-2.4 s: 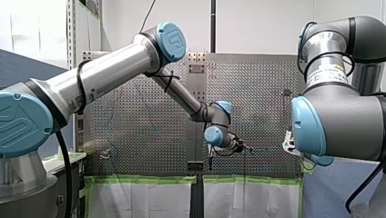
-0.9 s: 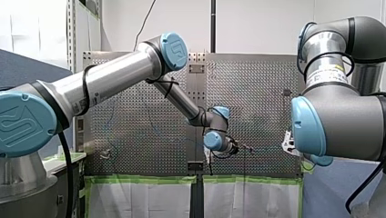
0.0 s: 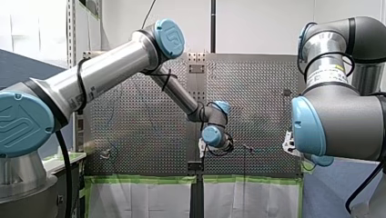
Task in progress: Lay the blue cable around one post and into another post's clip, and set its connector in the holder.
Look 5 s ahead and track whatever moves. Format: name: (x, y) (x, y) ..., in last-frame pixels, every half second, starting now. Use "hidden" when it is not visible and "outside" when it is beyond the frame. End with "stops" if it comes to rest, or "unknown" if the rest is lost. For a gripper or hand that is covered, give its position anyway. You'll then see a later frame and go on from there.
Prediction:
robot's left gripper: (231, 147) (231, 133) (226, 120) (220, 107) (214, 94) (199, 86) (185, 101) (178, 115) (172, 122) (164, 131) (159, 137)
robot's right gripper: (294, 144) (293, 145) (292, 145) (290, 144) (288, 144) (287, 144) (286, 144) (285, 143) (284, 143) (284, 142) (284, 136)

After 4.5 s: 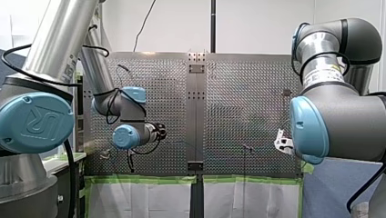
blue cable with connector: (169, 130) (170, 129) (171, 127) (173, 125) (175, 123) (177, 122) (179, 121) (182, 120) stops
robot's left gripper: (164, 131) (159, 137) (159, 137) (158, 138) (157, 138) (156, 139) (155, 140) stops
robot's right gripper: (284, 142) (284, 136) (280, 123) (272, 110) (266, 100) (280, 95) (289, 94) (292, 92) (289, 97) (288, 98) (289, 94)

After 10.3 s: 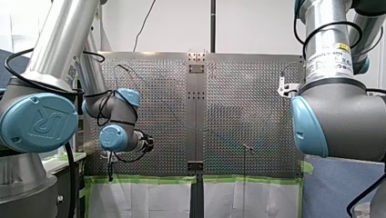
robot's right gripper: (287, 92) (287, 92) (287, 92) (287, 92) (288, 92) (290, 92) (293, 92) (298, 93) (305, 96) (296, 88) (279, 100)

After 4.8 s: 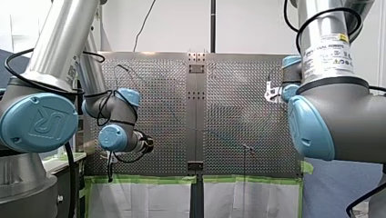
robot's left gripper: (151, 145) (158, 140) (166, 130) (158, 134) (154, 134) (155, 134) (153, 134) (152, 134) (155, 132) (153, 133) (153, 133)
robot's right gripper: (287, 96) (268, 102) (248, 106) (232, 110) (218, 116) (203, 118) (191, 123) (202, 127) (199, 128) stops

